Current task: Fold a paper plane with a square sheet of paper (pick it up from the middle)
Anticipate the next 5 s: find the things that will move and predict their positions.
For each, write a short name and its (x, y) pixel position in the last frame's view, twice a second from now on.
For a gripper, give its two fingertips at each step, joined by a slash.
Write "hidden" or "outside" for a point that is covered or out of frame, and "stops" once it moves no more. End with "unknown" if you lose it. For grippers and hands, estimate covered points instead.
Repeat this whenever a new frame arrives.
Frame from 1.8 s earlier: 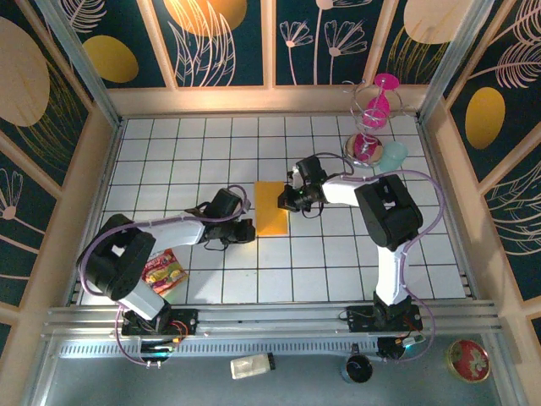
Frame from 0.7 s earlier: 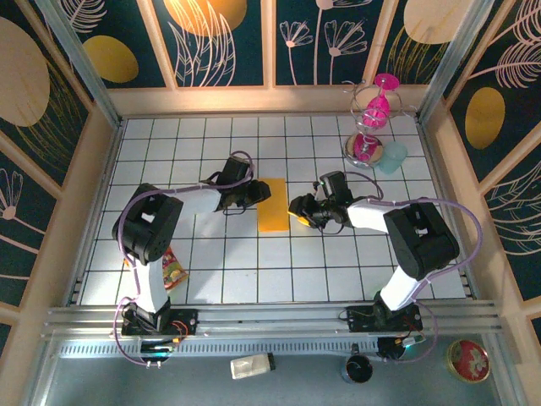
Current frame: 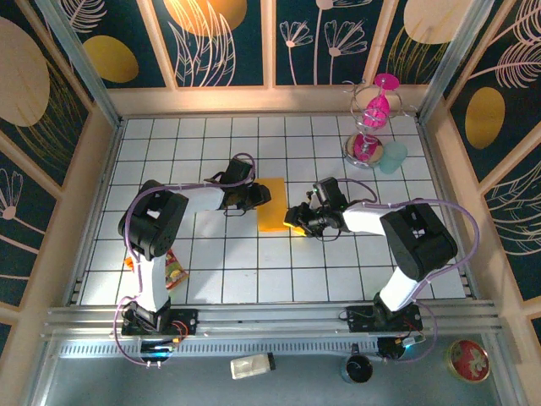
robot's right gripper: (284, 222)/(292, 228) (282, 222)/(288, 226) (280, 218)/(285, 221) (284, 219)/(284, 220) (285, 219)/(285, 220) (276, 215)/(276, 215) (270, 211)/(270, 211) stops

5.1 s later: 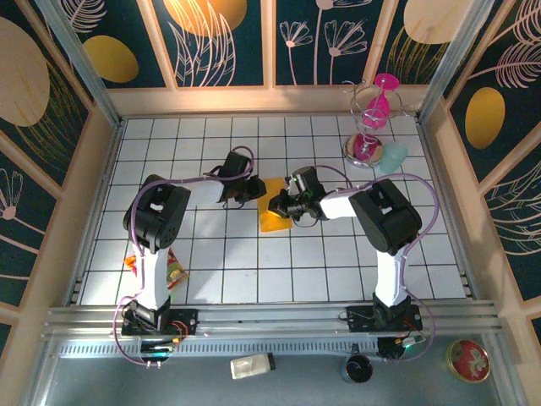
robot's left gripper: (260, 193)/(263, 192) (260, 193)/(263, 192) (250, 187)/(254, 185) (237, 184)/(243, 181) (252, 194)/(253, 193) (262, 205)/(262, 205) (262, 206)/(262, 206) (261, 207)/(261, 207) (261, 207)/(261, 207) (262, 204)/(262, 204) (274, 209)/(274, 209)

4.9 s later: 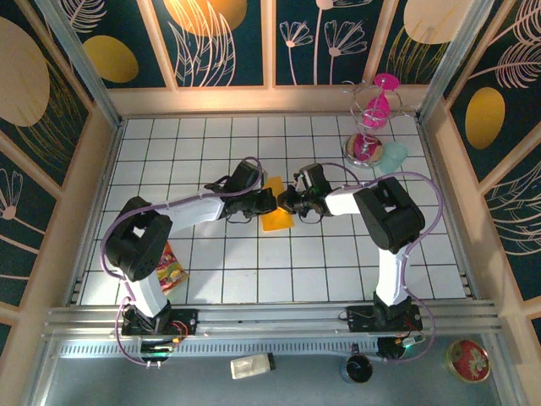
robot's left gripper: (274, 206)/(274, 206) (275, 218)/(275, 218) (276, 219)/(276, 219) (273, 220)/(273, 220) (271, 222)/(271, 222) (260, 232)/(260, 232) (268, 216)/(268, 216) (263, 222)/(263, 222) stops
robot's right gripper: (276, 204)/(276, 204) (276, 204)/(276, 204) (276, 205)/(276, 205) (276, 205)/(276, 205) (276, 205)/(276, 205) (276, 205)/(276, 205) (276, 205)/(276, 205) (275, 204)/(275, 204) (272, 203)/(272, 203) (272, 210)/(272, 210) (294, 190)/(294, 190)

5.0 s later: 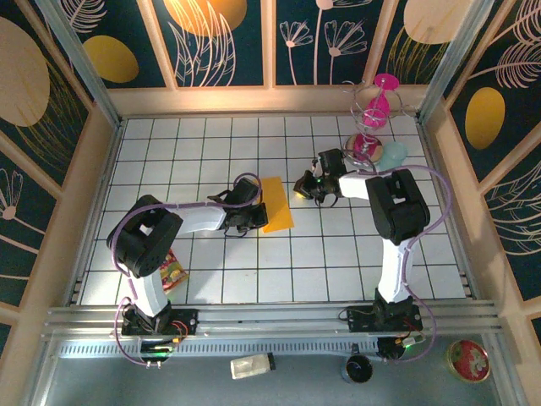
robot's left gripper: (264, 222)/(264, 222) (275, 209)/(275, 209) (278, 212)/(278, 212) (278, 215)/(278, 215) (268, 227)/(268, 227) (263, 215)/(269, 214) (267, 204)/(274, 201) (260, 205)/(267, 202) stops
robot's right gripper: (294, 190)/(294, 190) (276, 197)/(276, 197) (277, 204)/(277, 204) (278, 202)/(278, 202) (277, 203)/(278, 203) (276, 186)/(280, 189) (282, 193)/(289, 199) (278, 200)/(284, 206) (275, 202)/(281, 206) (272, 204)/(276, 207) (270, 210)/(271, 211)

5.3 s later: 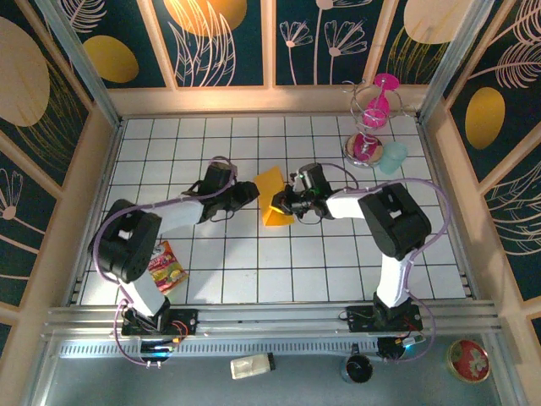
orange paper sheet: (272, 197) (270, 167) (267, 168) (266, 172) (266, 177) (230, 161) (219, 178) (233, 189) stops
robot's left gripper: (250, 197)/(257, 193) (249, 189)/(258, 177) (258, 187)/(262, 178) (261, 184)/(262, 181) (260, 187)/(261, 186) (230, 173)/(230, 173) (214, 184)/(214, 184) (242, 199)/(253, 198) (202, 183)/(228, 172) (191, 199)/(212, 183) (200, 199)/(220, 182)
robot's right gripper: (270, 204)/(270, 204) (270, 174)/(270, 174) (267, 174)/(267, 174) (267, 176)/(267, 177) (286, 174)/(290, 179) (304, 174)/(311, 179) (308, 175)/(316, 181) (309, 176)/(317, 182) (257, 186)/(264, 188) (235, 184)/(242, 186) (237, 189)/(244, 191)

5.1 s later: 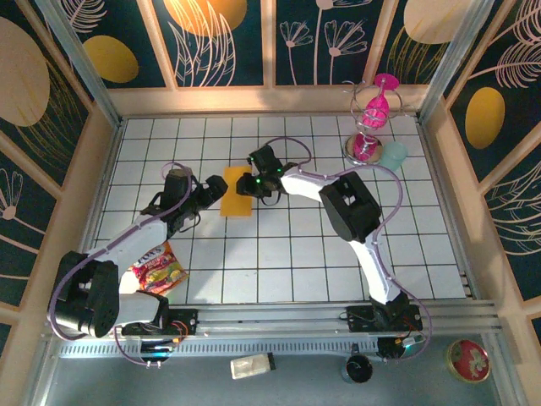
orange paper sheet: (238, 191) (265, 219) (265, 219) (264, 219) (264, 218) stops
robot's left gripper: (202, 201)/(222, 185) (214, 212)/(232, 198) (228, 228)/(245, 218) (240, 231)/(250, 224) (244, 240)/(250, 234) (251, 237)/(256, 232) (252, 225)/(256, 221) (253, 224)/(254, 223) (254, 221)/(254, 221) stops
robot's right gripper: (239, 191)/(246, 192) (265, 217)/(273, 218) (267, 204)/(275, 208) (268, 214)/(275, 217) (269, 213)/(275, 217) (269, 213)/(275, 217) (269, 213)/(275, 217) (268, 212)/(275, 216) (266, 201)/(279, 199) (258, 226)/(269, 215) (256, 237)/(265, 224)

